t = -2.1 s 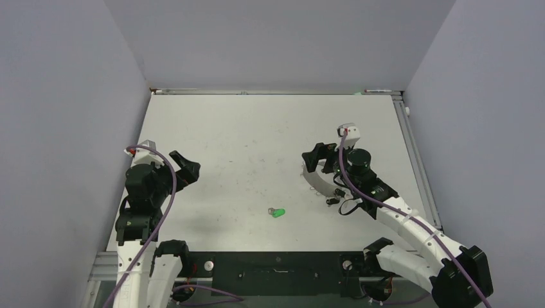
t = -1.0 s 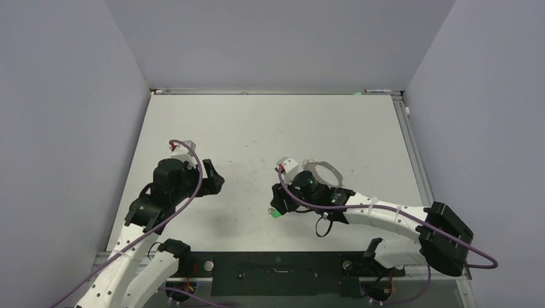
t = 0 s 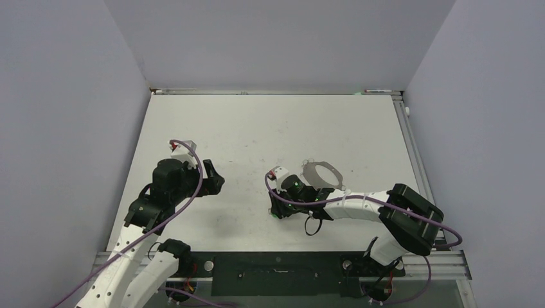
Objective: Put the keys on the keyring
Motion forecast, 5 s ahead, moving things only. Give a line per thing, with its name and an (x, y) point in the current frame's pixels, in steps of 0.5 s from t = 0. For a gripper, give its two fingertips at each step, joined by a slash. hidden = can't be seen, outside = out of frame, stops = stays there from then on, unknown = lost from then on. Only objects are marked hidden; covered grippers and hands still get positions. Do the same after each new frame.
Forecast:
key with green tag: (276, 212) (276, 213) (274, 215) (268, 218) (265, 215) (268, 212) (270, 212) (269, 217) (268, 218) (267, 218) (263, 211)
robot's left gripper: (201, 180)/(223, 179) (201, 180)/(223, 179) (201, 180)/(223, 179) (202, 180)/(223, 179) (220, 178)/(234, 183) (236, 184)/(245, 192) (258, 197)/(263, 209) (262, 201)/(264, 209) (264, 206)/(266, 214) (266, 210)/(266, 213) (259, 204)/(259, 206)
robot's right gripper: (272, 211)/(277, 207) (271, 211)/(276, 208) (271, 211)/(273, 210) (268, 212)/(269, 211) (264, 210)/(265, 207) (268, 202)/(269, 200) (269, 204)/(270, 202) (268, 210)/(268, 207) (267, 211)/(267, 208) (266, 212)/(266, 208) (266, 202)/(272, 189)

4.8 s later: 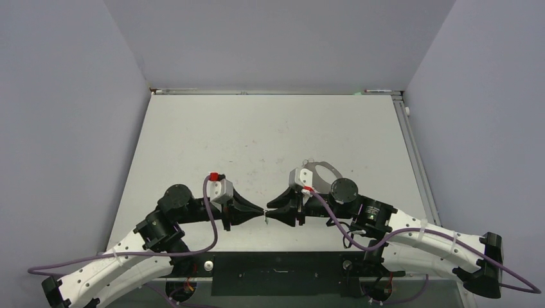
key with green tag: (266, 218) (257, 201) (253, 201) (252, 202) (252, 202) (252, 202) (252, 202) (252, 202) (252, 202) (253, 202) (259, 209)
large metal keyring with black keys: (323, 178) (323, 178) (323, 178) (323, 178) (323, 178) (323, 178) (322, 179) (319, 180) (307, 182) stops
robot's left gripper: (264, 210)/(264, 212) (254, 196)/(254, 198) (250, 195)/(251, 197) (249, 196)/(250, 198) (249, 196)/(250, 198) (249, 196)/(250, 198) (249, 197)/(250, 198) (249, 197)/(250, 198) (249, 197)/(250, 198) (250, 197)/(251, 199) (256, 202)/(256, 204)
robot's right gripper: (265, 213)/(267, 204) (292, 165)/(310, 161) (310, 163)/(322, 166) (301, 169)/(313, 172) (301, 168)/(309, 171) (303, 167)/(310, 170) (304, 169)/(307, 170) (299, 170)/(302, 170) (281, 183)/(284, 183) (278, 169)/(297, 167) (270, 195)/(276, 180)

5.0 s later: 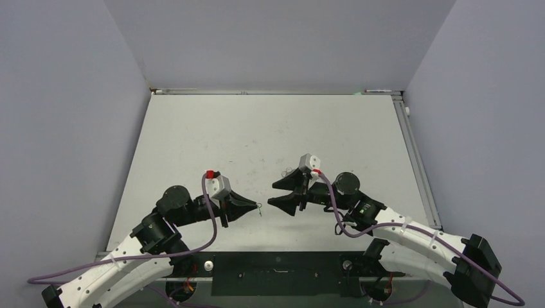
key with green tag: (260, 209) (261, 212) (261, 215) (260, 217) (261, 215) (274, 195) (311, 166) (325, 163) (336, 163) (340, 163) (341, 163)
robot's left gripper: (257, 204)/(258, 205) (258, 206)/(259, 208) (259, 207)/(259, 208) (259, 207)/(259, 209) (259, 207)/(259, 209) (242, 179)/(257, 199) (251, 171)/(267, 186) (277, 171)/(277, 192) (283, 181)/(281, 191) (285, 185)/(283, 192) (288, 184)/(287, 190)
robot's right gripper: (268, 200)/(272, 184) (266, 215)/(265, 202) (261, 214)/(260, 207) (260, 213)/(260, 207) (260, 211)/(259, 207) (274, 190)/(275, 187) (313, 161)/(316, 160) (328, 158)/(331, 158) (339, 158)/(342, 158) (345, 159)/(348, 159) (345, 159)/(347, 159)

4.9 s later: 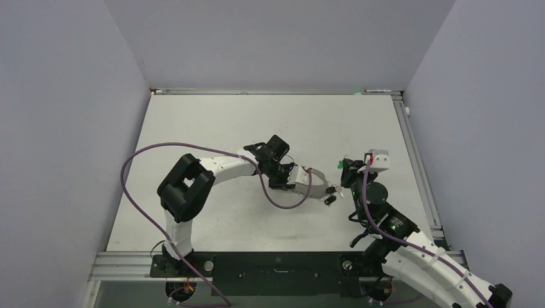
key with green tag: (341, 163) (340, 164) (339, 164) (339, 164) (338, 165) (335, 166) (316, 185) (301, 200) (295, 206) (295, 209) (296, 215)
large metal keyring with black keys: (306, 182) (306, 182) (306, 182) (303, 186) (298, 186) (293, 191) (290, 195) (286, 201) (285, 206) (285, 210) (285, 212)
robot's left gripper: (289, 183)/(287, 190) (287, 187)/(286, 191) (286, 189)/(286, 190) (285, 195)/(284, 197) (289, 202)/(289, 203) (297, 204)/(298, 205) (293, 201)/(294, 202) (287, 203)/(287, 204) (288, 203)/(288, 203) (285, 213)/(286, 214) (286, 218)/(286, 220)
robot's right gripper: (345, 159)/(348, 159) (344, 160)/(347, 160) (343, 160)/(346, 160) (343, 160)/(346, 160) (342, 161)/(345, 161) (338, 161)/(341, 161) (317, 182)/(319, 181) (302, 197)/(303, 196) (296, 202)/(297, 201) (296, 204)/(297, 203) (298, 214)/(299, 213)

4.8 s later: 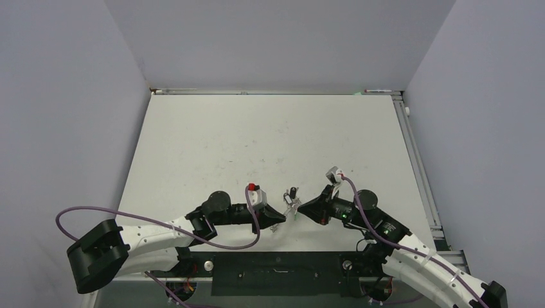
key with green tag: (295, 212) (297, 220) (295, 228) (292, 229) (291, 231) (291, 232) (292, 232) (289, 238) stops
robot's left gripper: (286, 218)/(286, 219) (286, 222)/(286, 224) (287, 227)/(287, 229) (287, 230)/(287, 232) (288, 232)/(288, 234) (288, 233)/(288, 235) (288, 233)/(288, 235) (288, 234)/(288, 236) (288, 234)/(288, 236) (290, 233)/(290, 234) (289, 229)/(290, 237)
robot's right gripper: (298, 209)/(299, 208) (299, 219)/(300, 218) (295, 224)/(296, 223) (293, 226)/(294, 224) (292, 227)/(293, 226) (291, 230)/(292, 228) (293, 228)/(294, 227) (290, 236)/(291, 234) stops

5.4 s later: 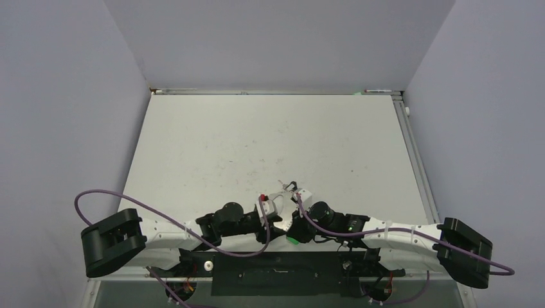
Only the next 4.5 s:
robot's left gripper: (283, 220)/(286, 231) (270, 224)/(274, 232) (272, 228)/(278, 237) (264, 223)/(272, 230) (258, 224)/(266, 230) (261, 227)/(270, 228) (272, 234)/(283, 234) (276, 233)/(286, 233) (278, 234)/(283, 234) (278, 232)/(280, 232)
robot's right gripper: (287, 234)/(289, 233) (286, 235)/(288, 234) (282, 235)/(284, 234) (274, 236)/(278, 234) (265, 229)/(271, 226) (288, 208)/(298, 206) (303, 206)/(313, 206) (308, 208)/(318, 207) stops

